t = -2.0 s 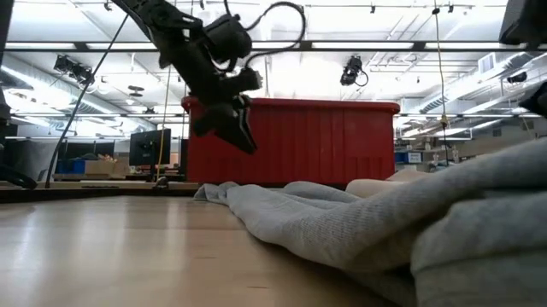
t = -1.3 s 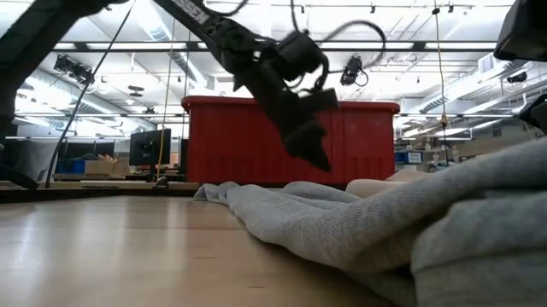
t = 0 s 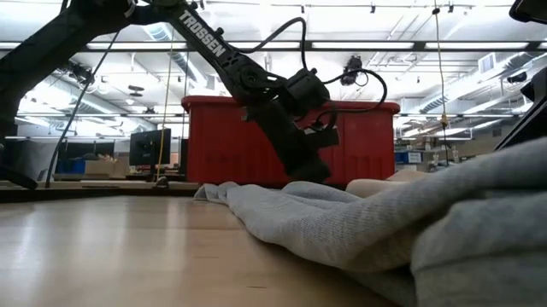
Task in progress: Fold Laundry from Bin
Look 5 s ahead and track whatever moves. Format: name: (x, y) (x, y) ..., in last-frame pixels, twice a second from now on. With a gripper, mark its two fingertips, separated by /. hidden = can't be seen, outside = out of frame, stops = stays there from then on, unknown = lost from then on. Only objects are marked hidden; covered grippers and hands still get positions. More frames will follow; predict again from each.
gray T-shirt: (432, 223) (432, 223) (429, 220) (428, 220) (429, 222) (430, 223) (430, 223) (430, 223) (432, 225) (439, 230) (440, 231)
robot's left gripper: (324, 197)/(325, 198) (334, 180)/(334, 180) (321, 156)/(322, 156) (305, 153)/(305, 154) (310, 155)/(313, 161) (329, 89)/(332, 92) (326, 69)/(303, 68) (340, 39)/(319, 13) outside outside outside
robot's right gripper: (494, 162)/(489, 163) (500, 167)/(494, 169) (498, 166)/(493, 168) (498, 166)/(493, 168) (498, 166)/(493, 168) (497, 128)/(491, 132) outside outside outside outside outside

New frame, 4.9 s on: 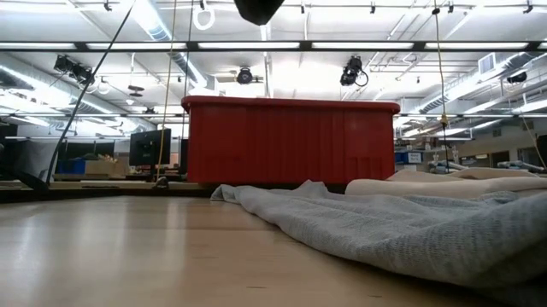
gray T-shirt: (440, 231) (440, 231) (440, 231) (441, 230) (458, 204) (461, 200) (448, 221) (448, 221) (450, 217) (450, 217) (447, 190)
robot's left gripper: outside outside outside outside outside (328, 11)/outside outside outside outside outside outside
robot's right gripper: outside outside outside outside outside (459, 120)/(434, 130) (544, 112)/(499, 116) (490, 191)/(470, 176) (456, 151)/(451, 142) outside outside

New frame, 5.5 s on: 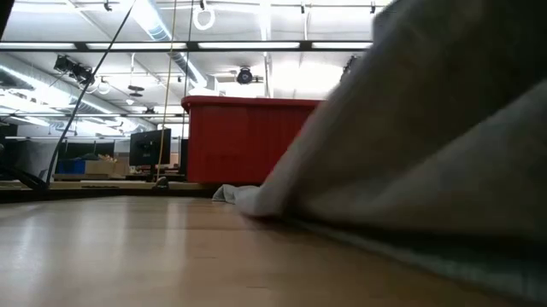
gray T-shirt: (444, 163) (441, 166) (434, 161) (428, 157) (425, 156) (423, 157) (433, 179) (450, 217) (448, 198) (441, 184) (440, 194)
robot's left gripper: outside outside outside outside outside outside outside outside (375, 31)/(375, 30) (332, 98)/(331, 100) outside
robot's right gripper: outside outside outside outside outside outside outside outside outside outside/(506, 81) outside

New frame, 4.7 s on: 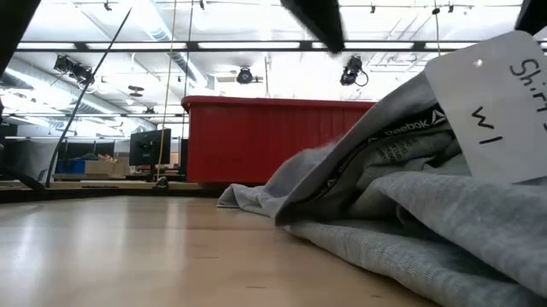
gray T-shirt: (440, 189) (440, 197) (442, 200) (443, 204) (444, 206) (444, 206) (444, 202) (442, 194) (441, 208) (441, 208) (438, 211)
robot's left gripper: (337, 53)/(339, 49) outside (475, 109)/(531, 109) (351, 127)/(352, 146) (369, 80)/(361, 94) (277, 149)/(276, 162) (293, 178)/(292, 188) (321, 84)/(321, 85) (306, 143)/(307, 149) (375, 60)/(387, 53) (455, 116)/(532, 118)
robot's right gripper: outside/(521, 37) outside outside outside outside outside outside outside outside outside outside

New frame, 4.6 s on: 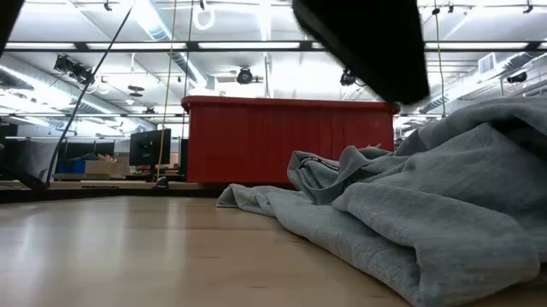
gray T-shirt: (441, 208) (437, 212) (432, 217) (415, 143) (404, 166) (343, 183) (322, 204) stops
robot's left gripper: (396, 94)/(414, 95) (449, 142)/(523, 157) (398, 213)/(430, 252) (299, 67)/(298, 66) (189, 102)/(184, 102) (273, 44)/(247, 30) outside outside outside (368, 111)/(367, 123) (275, 150)/(271, 152)
robot's right gripper: outside outside outside outside outside outside outside/(531, 38) (464, 44)/(450, 59) (449, 53)/(441, 70) (433, 28)/(421, 46) (429, 122)/(407, 136)

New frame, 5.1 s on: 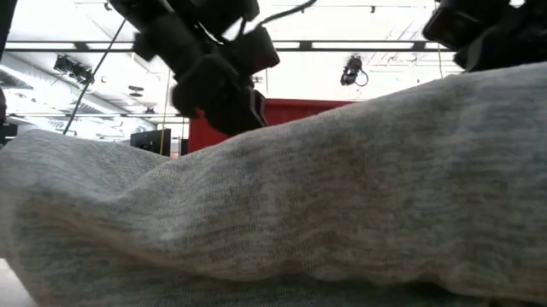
gray T-shirt: (322, 204) (322, 204) (324, 187) (331, 162) (296, 151) (267, 115) (278, 106) (291, 46) (273, 85) (189, 128) (162, 142)
robot's left gripper: (281, 155)/(278, 155) (296, 188)/(291, 191) (310, 143)/(309, 143) (280, 4)/(280, 4) outside outside outside outside outside outside outside
robot's right gripper: (420, 128)/(402, 140) (395, 133)/(383, 138) (401, 141)/(387, 143) (397, 102)/(369, 114) (373, 26)/(341, 54) outside/(250, 15) (240, 129)/(252, 118) (294, 59)/(299, 48) (322, 83)/(316, 85) (354, 84)/(343, 91) (323, 77)/(305, 92)

